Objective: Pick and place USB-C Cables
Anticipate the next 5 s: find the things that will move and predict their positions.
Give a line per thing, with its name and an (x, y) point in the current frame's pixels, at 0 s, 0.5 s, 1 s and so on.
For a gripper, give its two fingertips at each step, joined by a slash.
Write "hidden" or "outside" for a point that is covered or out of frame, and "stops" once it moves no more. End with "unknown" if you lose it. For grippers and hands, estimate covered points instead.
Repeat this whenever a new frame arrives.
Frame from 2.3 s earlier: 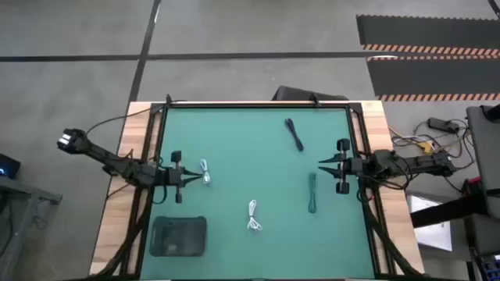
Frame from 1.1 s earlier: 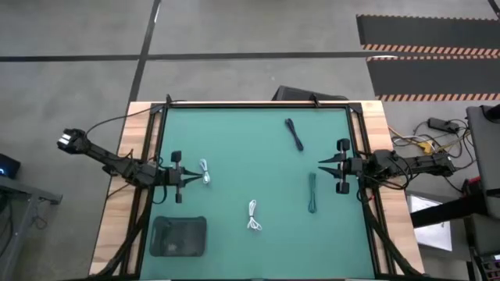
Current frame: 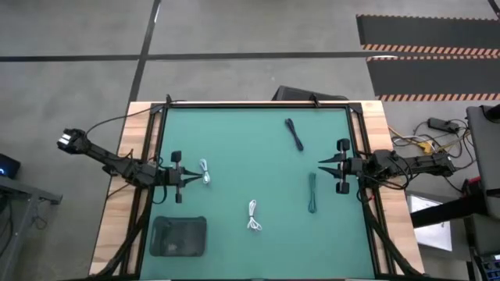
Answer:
robot's left gripper: (202, 176)/(202, 176) (202, 176)/(202, 176) (202, 176)/(202, 176) (201, 171)/(201, 171) (200, 167)/(200, 167) (199, 161)/(199, 161) (196, 154)/(196, 154) (193, 150)/(193, 150) stops
robot's right gripper: (316, 169)/(316, 166) (316, 161)/(317, 158) (316, 160)/(317, 158) (318, 158)/(318, 156) (320, 155)/(320, 152) (319, 152)/(319, 150) (303, 156)/(303, 154) (295, 153)/(296, 152) (300, 137)/(302, 136) (296, 133)/(298, 132) (293, 136)/(298, 132)

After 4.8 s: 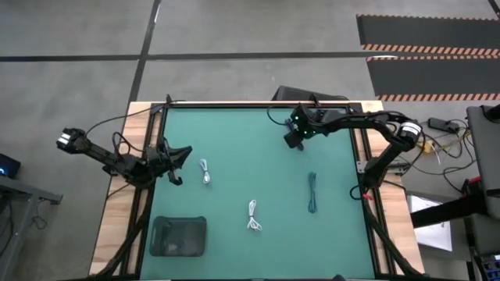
dark purple coiled cable: (295, 134) (295, 134) (295, 134) (291, 133) (270, 137) (257, 146) (255, 150) (256, 154) (256, 162) (252, 166) (246, 167)
robot's left gripper: (194, 150)/(194, 150) (194, 150)/(194, 150) (193, 149)/(193, 149) (191, 147)/(191, 147) (191, 147)/(191, 147) (193, 149)/(193, 149) (203, 152)/(203, 152) (225, 158)/(225, 158) (237, 165)/(237, 165) (237, 161)/(239, 170) (239, 162)/(241, 172)
robot's right gripper: (294, 134)/(298, 131) (293, 137)/(298, 134) (295, 136)/(296, 135) (291, 133)/(291, 133) (270, 141)/(270, 140) (256, 150)/(256, 149) (256, 151)/(256, 150) (256, 156)/(256, 156) (257, 165)/(257, 164) (251, 167)/(251, 166) (245, 169)/(245, 168)

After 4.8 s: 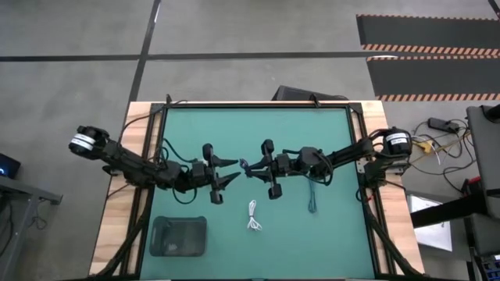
dark purple coiled cable: (246, 168) (245, 167) (245, 168) (245, 168) (245, 169) (244, 169) (237, 177) (223, 197) (206, 221) (192, 229) (183, 234)
robot's left gripper: (238, 162)/(240, 171) (243, 161)/(245, 171) (250, 163)/(252, 173) (250, 166)/(251, 168) (250, 167)/(251, 169) (249, 167)/(250, 168) (245, 169)/(245, 170) (231, 193)/(231, 194) (206, 226)/(206, 227) (184, 229)/(184, 230) (184, 226)/(184, 227)
robot's right gripper: (246, 170)/(246, 169) (245, 169)/(245, 168) (244, 170)/(244, 169) (244, 170)/(244, 169) (245, 172)/(244, 165) (252, 172)/(251, 162) (265, 170)/(263, 160) (267, 164)/(267, 156) stops

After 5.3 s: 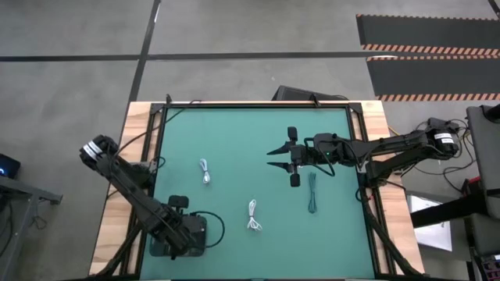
robot's left gripper: (184, 228)/(184, 228) (183, 229)/(183, 230) (184, 231)/(184, 232) (184, 233)/(184, 234) (184, 234)/(183, 235) (184, 234)/(184, 234) (184, 234)/(184, 234) (184, 233)/(184, 234) (185, 233)/(184, 236) (185, 234)/(184, 238) (201, 221)/(201, 225)

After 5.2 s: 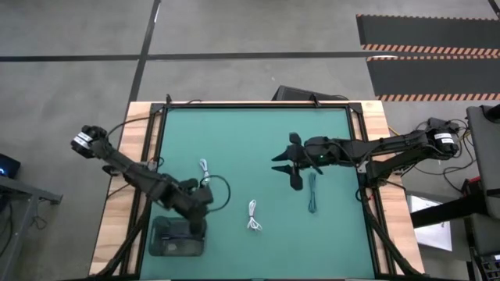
green coiled cable: (312, 193) (312, 193) (312, 193) (312, 193) (312, 193) (312, 193) (312, 193) (312, 191) (311, 190) (303, 182) (284, 173)
robot's left gripper: (208, 208)/(209, 211) (219, 176)/(220, 180) (221, 166)/(221, 169) (220, 160)/(221, 163) (220, 157)/(220, 161) (220, 158)/(220, 161) (220, 158)/(220, 161) (220, 158)/(220, 161) (221, 158)/(222, 161) (225, 159)/(226, 162) (231, 168)/(232, 171)
robot's right gripper: (272, 167)/(272, 161) (281, 177)/(283, 172) (302, 193)/(305, 190) (315, 189)/(320, 187) (311, 192)/(315, 189) (311, 192)/(316, 189) (310, 193)/(315, 190) (311, 192)/(312, 192) (310, 192)/(311, 192) (302, 182)/(302, 182) (280, 173)/(281, 172)

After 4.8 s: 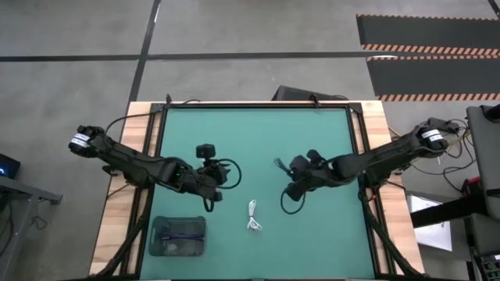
green coiled cable: (290, 173) (274, 174) (269, 182) (266, 183) (264, 183) stops
robot's left gripper: (229, 164)/(230, 168) (236, 171)/(237, 175) (249, 176)/(250, 180) (251, 176)/(252, 180) (252, 177)/(252, 183) (252, 173)/(253, 186) (258, 173)/(259, 185) (264, 173)/(266, 185) (265, 174)/(266, 182) stops
robot's right gripper: (288, 173)/(288, 173) (274, 174)/(274, 174) (268, 183)/(268, 182) (264, 183)/(264, 183) (261, 182)/(261, 181) (261, 181)/(261, 180) stops

